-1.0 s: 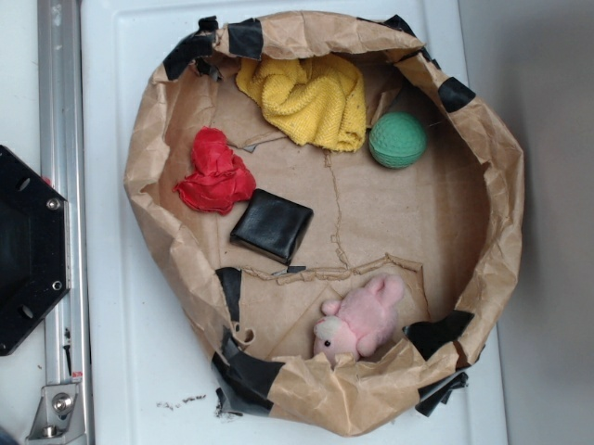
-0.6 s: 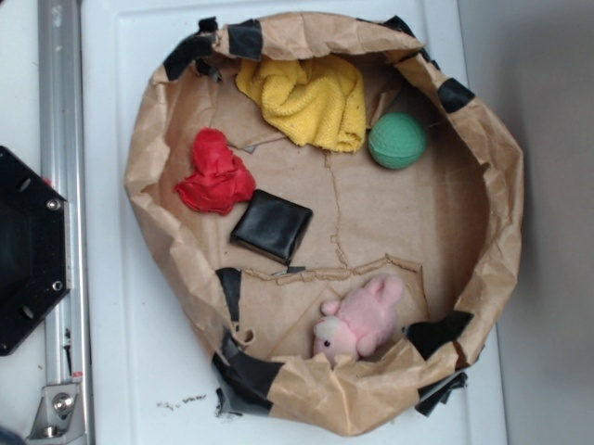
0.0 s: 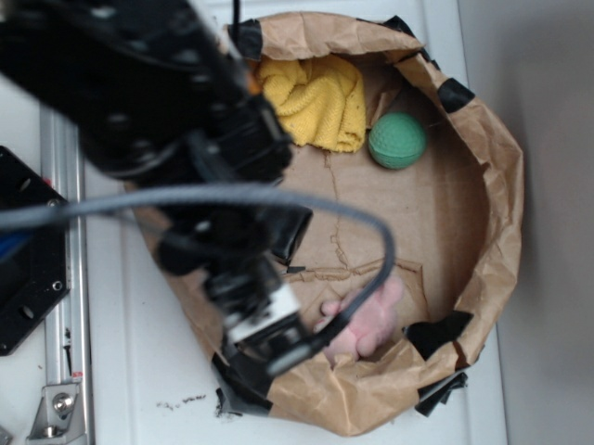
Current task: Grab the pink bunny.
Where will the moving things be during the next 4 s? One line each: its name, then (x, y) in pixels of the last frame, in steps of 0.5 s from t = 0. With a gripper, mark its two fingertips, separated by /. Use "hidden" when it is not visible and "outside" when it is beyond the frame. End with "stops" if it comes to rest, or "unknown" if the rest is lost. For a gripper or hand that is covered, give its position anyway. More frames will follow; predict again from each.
pink plush bunny: (358, 320) (358, 320) (358, 320) (358, 320) (358, 320) (364, 321) (347, 337) (327, 290) (306, 243)
robot's right gripper: (219, 215)/(263, 321) (212, 226)/(275, 282) (215, 276)/(272, 336) (213, 270)/(270, 333) (313, 256)/(379, 310) (370, 300)/(437, 353) (348, 356)/(385, 406) (319, 317)/(346, 363) (370, 218)/(387, 275)

